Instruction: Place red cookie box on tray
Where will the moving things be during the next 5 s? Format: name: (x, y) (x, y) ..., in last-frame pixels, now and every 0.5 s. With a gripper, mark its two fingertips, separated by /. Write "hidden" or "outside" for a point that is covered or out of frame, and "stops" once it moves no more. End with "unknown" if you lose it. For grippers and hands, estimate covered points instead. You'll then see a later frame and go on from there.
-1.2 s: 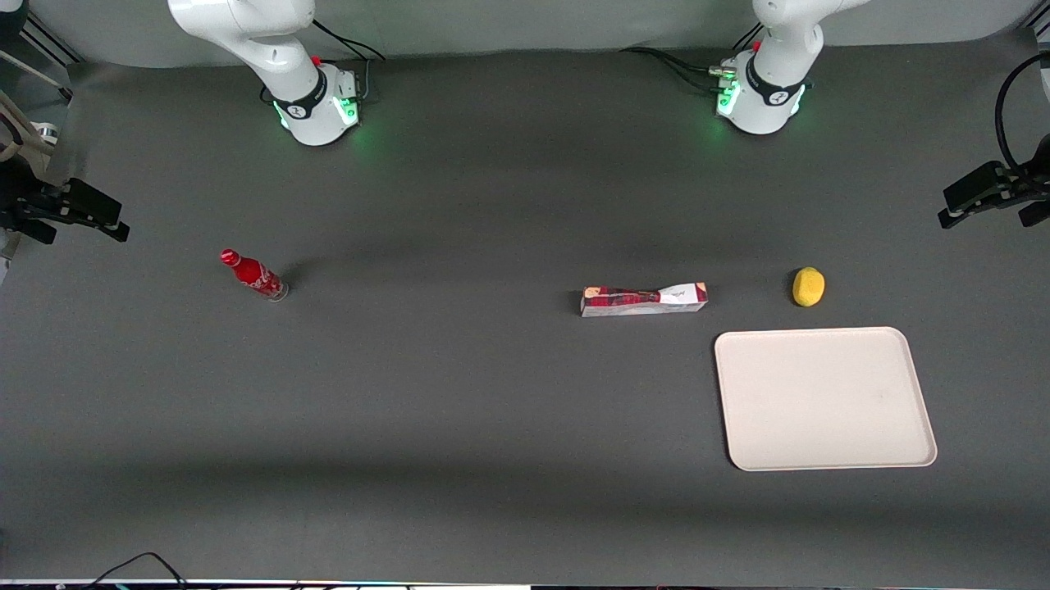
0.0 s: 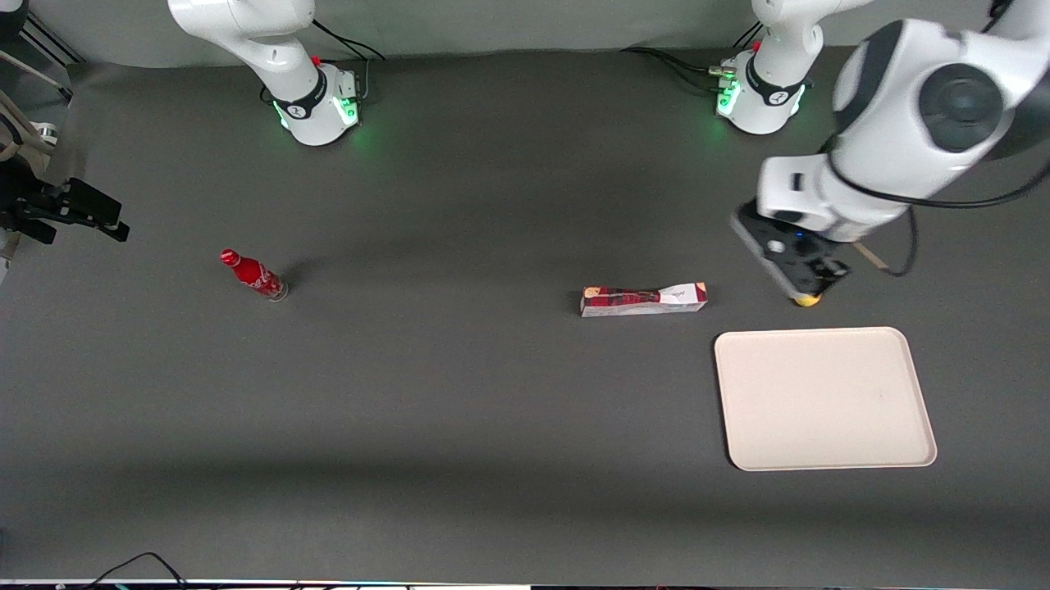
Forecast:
red cookie box: (643, 300) (643, 300) (643, 300) (643, 300) (643, 300) (643, 302) (650, 309) (727, 324) (804, 339) (899, 354) (932, 379)
gripper: (748, 238)/(788, 285) (677, 257)/(692, 306) (656, 273)/(663, 319) (641, 269)/(649, 311) (640, 281)/(649, 322) (640, 288)/(647, 321) (643, 306)/(644, 308) (655, 314)/(656, 316) (730, 320)/(733, 322) (903, 350)/(907, 351) (935, 380)/(939, 380)

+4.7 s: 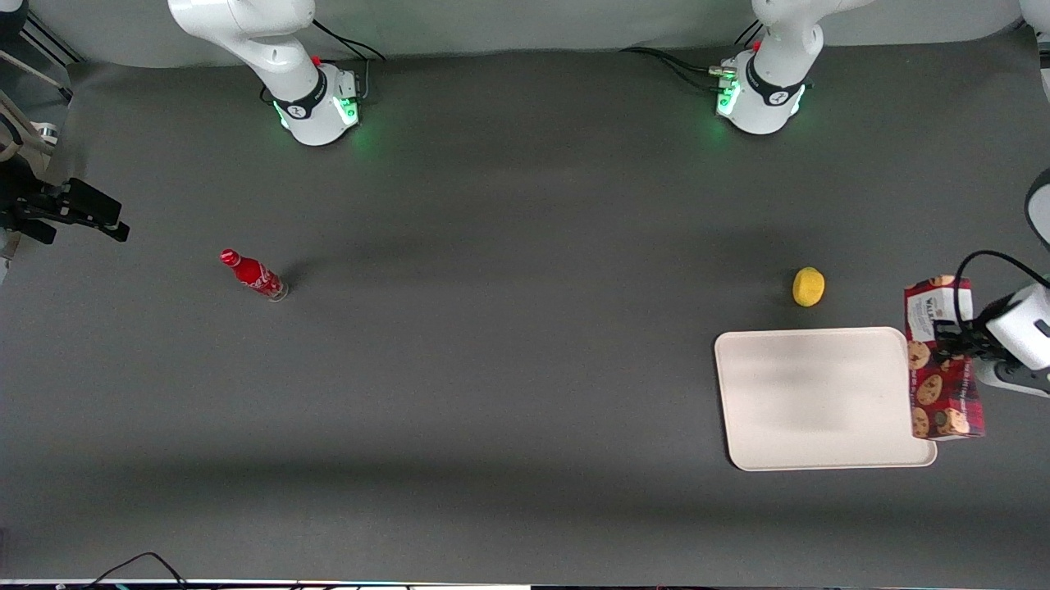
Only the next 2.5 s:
red cookie box: (943, 359) (927, 389) (918, 397) stops
gripper: (936, 356)/(940, 357) (917, 385)/(920, 385) (914, 394)/(917, 394) (905, 395)/(924, 395) (911, 388)/(961, 388) (949, 358)/(1009, 359)

